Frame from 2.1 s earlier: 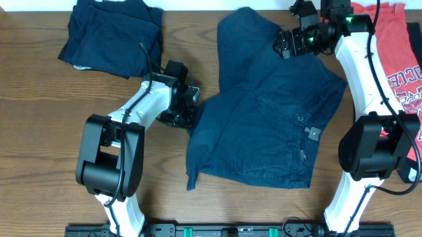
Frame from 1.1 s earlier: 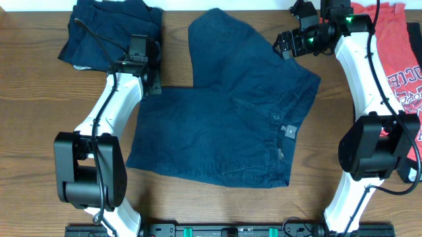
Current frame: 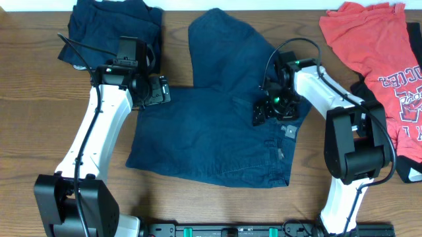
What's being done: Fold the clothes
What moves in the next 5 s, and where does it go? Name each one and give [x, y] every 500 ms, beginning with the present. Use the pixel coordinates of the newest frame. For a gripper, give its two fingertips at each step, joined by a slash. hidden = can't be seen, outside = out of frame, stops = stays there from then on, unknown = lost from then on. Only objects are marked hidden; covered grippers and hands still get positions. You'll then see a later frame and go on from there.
dark blue shorts: [228, 114] [270, 105] [282, 105] [282, 105] [282, 105] [282, 105] [282, 105] [282, 105] [280, 110] [274, 111] [274, 111]
robot's left gripper: [134, 99]/[164, 94] [134, 98]/[165, 93] [134, 92]/[166, 87] [135, 86]/[167, 80] [136, 87]/[167, 81] [137, 90]/[168, 84] [137, 90]/[168, 84] [137, 90]/[168, 85] [137, 91]/[168, 85] [144, 87]/[175, 82] [198, 70]/[226, 72]
robot's right gripper: [256, 125]/[279, 123] [293, 102]/[320, 105] [305, 68]/[333, 71] [244, 43]/[272, 34] [230, 67]/[254, 57] [222, 68]/[239, 57] [228, 66]/[243, 57] [237, 65]/[237, 65] [235, 54]/[235, 54] [260, 57]/[260, 57] [259, 58]/[259, 58]

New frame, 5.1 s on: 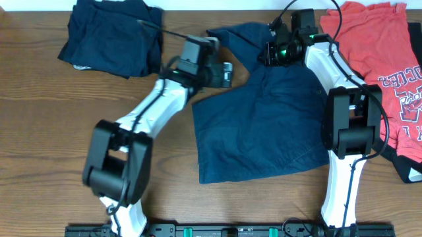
dark blue shorts: [274, 111] [274, 111] [274, 111] [274, 110] [273, 110] [271, 111] [265, 120] [263, 125] stops
robot's left gripper: [205, 69]/[233, 72] [223, 53]/[248, 59] [226, 49]/[249, 55] [227, 46]/[244, 48] [239, 46]/[240, 46] [210, 62]/[211, 62] [190, 90]/[191, 90] [184, 112]/[210, 114] [153, 75]/[182, 70] [157, 84]/[186, 79] [157, 85]/[186, 81]
robot's right gripper: [259, 58]/[259, 58] [259, 58]/[259, 58] [259, 59]/[259, 59] [259, 60]/[259, 60] [259, 61]/[259, 61] [252, 60]/[266, 61] [264, 63]/[279, 64] [279, 39]/[300, 37] [283, 30]/[305, 26] [283, 50]/[286, 49] [267, 64]/[270, 63]

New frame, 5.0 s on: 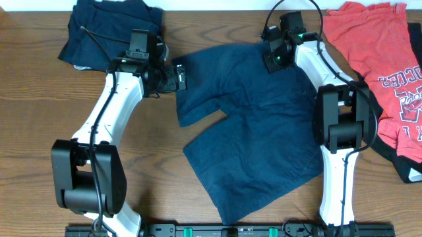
dark blue shorts: [261, 124] [261, 111] [267, 101] [268, 99] stops
robot's left gripper: [157, 85]/[186, 81] [157, 87]/[186, 84] [157, 88]/[186, 85] [154, 92]/[184, 90] [150, 106]/[184, 104] [184, 150]/[219, 152] [201, 163]/[233, 164] [226, 169]/[252, 187] [210, 180]/[229, 196] [219, 182]/[219, 182] [214, 173]/[214, 174]
robot's right gripper: [267, 64]/[270, 63] [266, 47]/[278, 43] [284, 44]/[308, 40] [301, 11]/[335, 6] [318, 16]/[358, 19] [345, 61]/[388, 78] [339, 110]/[366, 129] [331, 124]/[356, 142] [329, 118]/[355, 135] [333, 119]/[352, 131] [340, 129]/[357, 143]

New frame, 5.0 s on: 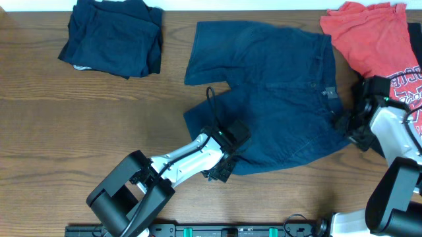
dark blue shorts: [267, 97] [267, 96] [265, 95] [260, 103] [260, 100] [261, 87] [262, 74] [261, 79] [260, 88] [262, 100] [267, 108]
robot's left gripper: [214, 173]/[214, 174] [213, 172]/[214, 173] [195, 144]/[196, 145] [177, 148]/[178, 148] [178, 126]/[179, 126] [201, 66]/[202, 66] [201, 55]/[201, 55] [192, 60]/[192, 60] [177, 83]/[178, 84] [178, 103]/[179, 103] [200, 79]/[200, 79]
robot's right gripper: [340, 129]/[357, 143] [339, 141]/[340, 142] [334, 145]/[334, 145] [334, 153]/[334, 153] [340, 138]/[340, 138] [344, 106]/[344, 106] [343, 69]/[343, 69] [335, 70]/[335, 70] [345, 96]/[345, 96] [352, 124]/[352, 124] [341, 106]/[341, 106]

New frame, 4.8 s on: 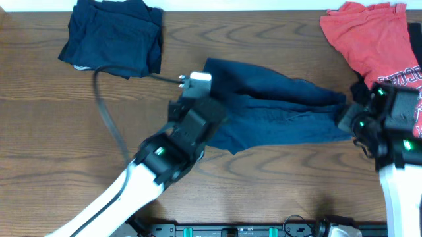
dark blue shorts: [266, 109] [267, 107] [267, 105] [268, 103] [262, 97] stops
robot's left gripper: [194, 91]/[195, 91] [197, 65]/[198, 65] [192, 66]/[210, 65] [180, 74]/[212, 76] [178, 84]/[209, 88] [179, 90]/[209, 96] [195, 78]/[221, 86] [203, 86]/[204, 87] [207, 94]/[207, 94] [206, 101]/[206, 101] [206, 101]/[206, 101]
robot's right gripper: [348, 114]/[348, 114] [336, 96]/[336, 96] [332, 98]/[339, 101] [329, 89]/[355, 103] [326, 87]/[354, 98] [321, 100]/[349, 111] [323, 105]/[343, 114] [335, 108]/[354, 118] [333, 106]/[354, 117] [329, 106]/[349, 117] [332, 111]/[339, 115]

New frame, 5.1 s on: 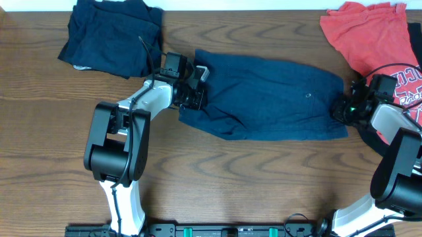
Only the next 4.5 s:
dark blue shorts: [262, 97] [275, 94] [263, 91] [245, 88] [234, 87] [230, 88] [234, 85] [250, 77] [260, 75] [262, 75]
robot's left gripper: [206, 101]/[206, 102] [208, 103]/[208, 103] [220, 107]/[220, 107] [220, 107]/[221, 107] [217, 109]/[217, 109] [182, 108]/[183, 108] [188, 113]/[189, 113] [193, 106]/[193, 106] [201, 98]/[202, 98] [210, 94]/[211, 94]
robot's right gripper: [333, 112]/[334, 112] [351, 91]/[351, 91] [323, 73]/[323, 73] [254, 50]/[254, 50] [240, 52]/[240, 52] [244, 51]/[244, 51] [253, 48]/[253, 48] [288, 40]/[288, 40] [303, 38]/[303, 38] [303, 40]/[303, 40]

